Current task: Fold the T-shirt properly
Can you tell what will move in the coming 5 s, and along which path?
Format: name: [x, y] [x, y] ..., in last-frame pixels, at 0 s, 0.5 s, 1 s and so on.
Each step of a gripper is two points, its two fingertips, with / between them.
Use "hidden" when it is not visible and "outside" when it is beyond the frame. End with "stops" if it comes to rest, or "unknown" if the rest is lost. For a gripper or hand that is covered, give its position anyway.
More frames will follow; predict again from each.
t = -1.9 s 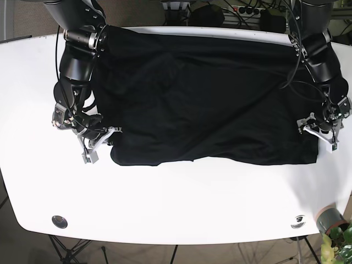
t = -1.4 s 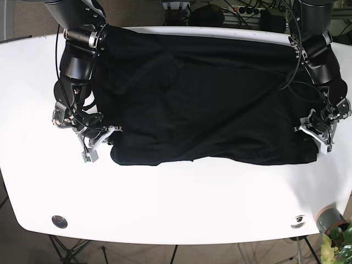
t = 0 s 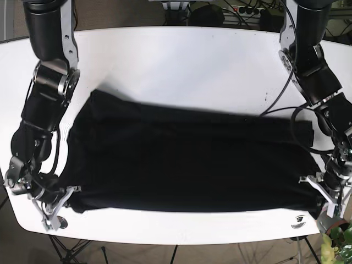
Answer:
black T-shirt: [186, 159] [185, 222] [185, 227] [186, 194] [188, 160] [190, 136] [194, 118] [197, 100] stops
robot's left gripper: [318, 202]/[317, 202] outside [331, 258]/[330, 258] [312, 189]/[312, 188] [308, 139]/[307, 138] [316, 105]/[315, 105] [320, 75]/[319, 75] [335, 81]/[318, 77] [343, 121]/[324, 117] [340, 129]/[321, 126] [336, 128]/[318, 126]
robot's right gripper: [74, 198]/[73, 198] outside outside [62, 176]/[60, 176] [80, 121]/[78, 122] [87, 87]/[85, 87] [87, 57]/[82, 57] [94, 66]/[72, 74] [96, 98]/[74, 102] [100, 123]/[79, 123] [109, 121]/[89, 122]

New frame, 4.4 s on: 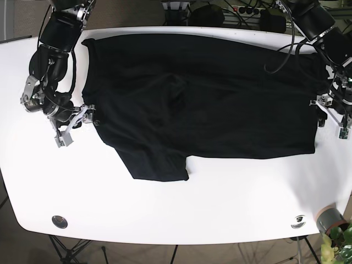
black T-shirt: [197, 100] [197, 100] [197, 100] [197, 100] [197, 100] [197, 100] [197, 100] [198, 101] [196, 116] [187, 163] [176, 226]
robot's left gripper: [339, 129]/[321, 126] [336, 125]/[318, 122] [334, 132]/[317, 131] [336, 137]/[317, 144] [322, 130]/[303, 134] [307, 135]/[287, 134] [295, 134]/[294, 134] [307, 137]/[307, 137] [310, 156]/[310, 156] [308, 209]/[307, 209] outside
robot's right gripper: [103, 122]/[81, 124] [104, 122]/[83, 122] [120, 121]/[104, 121] [112, 118]/[111, 118] [112, 118]/[111, 118] [112, 118]/[111, 118] [112, 118]/[111, 118] [116, 120]/[114, 120] [105, 142]/[104, 142] [74, 203]/[72, 203] outside

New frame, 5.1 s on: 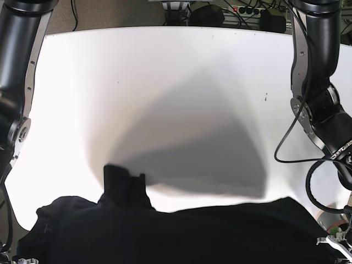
black T-shirt: [173, 239] [176, 220] [181, 172] [188, 151] [189, 133] [188, 121] [188, 118] [188, 118] [188, 118] [188, 118] [191, 103]
robot's left gripper: outside [326, 242]/[325, 241] [313, 180]/[313, 180] [317, 126]/[316, 126] [318, 102]/[318, 102] [323, 96]/[311, 93] [337, 111]/[317, 107] [320, 113]/[303, 109] [320, 97]/[304, 96] [313, 97]/[300, 96] [317, 77]/[311, 77]
robot's right gripper: outside [41, 236]/[40, 236] [55, 168]/[53, 168] [76, 112]/[74, 112] [82, 78]/[80, 78] [91, 60]/[74, 61] [94, 64]/[73, 69] [86, 71]/[64, 71] [85, 65]/[63, 64] [88, 66]/[78, 65] [85, 51]/[83, 51]

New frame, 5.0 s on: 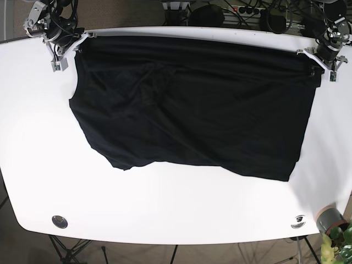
black T-shirt: [191, 103] [193, 100] [195, 97] [197, 94] stops
robot's left gripper: [317, 77]/[311, 77] [329, 73]/[315, 70] [319, 96]/[302, 92] [307, 88]/[291, 83] stops
robot's right gripper: [85, 51]/[83, 51] [91, 52]/[68, 53] [96, 81]/[74, 83] [123, 96]/[103, 97] [123, 108]/[103, 108] [140, 105]/[123, 107] [134, 104]/[129, 105] [132, 112]/[127, 113] [127, 124]/[121, 125] [131, 109]/[117, 111] [131, 108]/[126, 109]

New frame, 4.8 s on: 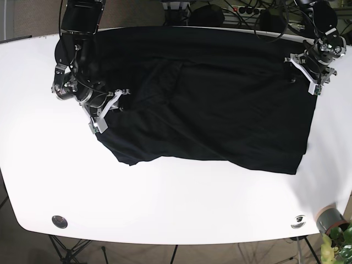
robot's right gripper: [128, 108]/[121, 109] [132, 109]/[125, 110] [132, 109]/[116, 111] [130, 109]/[114, 110] [141, 106]/[125, 108] [136, 105]/[131, 106] [136, 110]/[126, 112] [132, 110]/[131, 110] [127, 121]/[126, 121] [129, 128]/[122, 130] [119, 136]/[97, 138]

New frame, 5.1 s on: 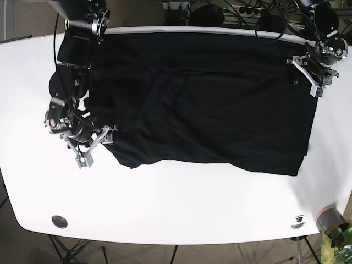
robot's left gripper: [309, 88]/[294, 84] [309, 87]/[293, 83] [309, 87]/[294, 83] [309, 88]/[294, 84] [323, 120]/[306, 118] [324, 158]/[302, 161] [314, 156]/[295, 162] [305, 155]/[285, 161] [293, 160]/[293, 160] [297, 169]/[297, 169] [298, 161]/[298, 161]
robot's right gripper: [115, 139]/[94, 141] [116, 164]/[96, 164] [123, 164]/[104, 161] [136, 159]/[124, 159] [128, 159]/[126, 159] [128, 158]/[126, 158] [127, 158]/[125, 158] [127, 156]/[125, 156] [125, 157]/[123, 157] [113, 179]/[111, 179] [115, 175]/[104, 176]

